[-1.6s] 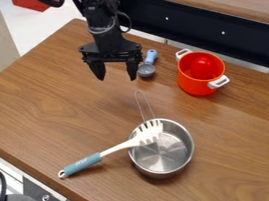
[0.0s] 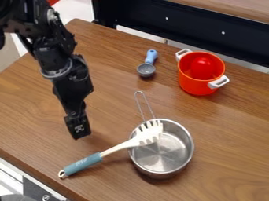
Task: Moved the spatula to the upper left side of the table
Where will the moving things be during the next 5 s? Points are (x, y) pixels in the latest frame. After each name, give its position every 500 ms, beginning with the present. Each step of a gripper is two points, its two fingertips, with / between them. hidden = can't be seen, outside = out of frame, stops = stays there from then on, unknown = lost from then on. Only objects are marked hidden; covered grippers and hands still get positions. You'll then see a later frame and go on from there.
white pasta spatula with teal handle: (113, 149) (113, 149) (113, 149) (112, 140) (111, 124) (103, 86) (92, 64) (87, 64) (87, 64) (89, 66) (95, 72)
black robot gripper: (78, 120)/(81, 138) (79, 144)/(82, 162) (85, 163)/(91, 180) (87, 156)/(92, 168) (85, 139)/(91, 148) (82, 104)/(88, 109) (77, 82)/(84, 85) (73, 80)/(81, 83) (75, 79)/(84, 82) (75, 79)/(87, 83) (72, 76)/(95, 83)

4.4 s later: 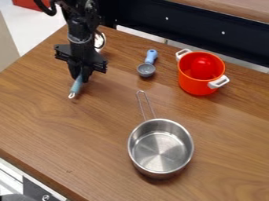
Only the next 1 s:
white pasta spatula with teal handle: (87, 64) (95, 72) (94, 72)
black robot gripper: (76, 79)/(85, 82) (72, 77)/(94, 83) (69, 76)/(96, 85)

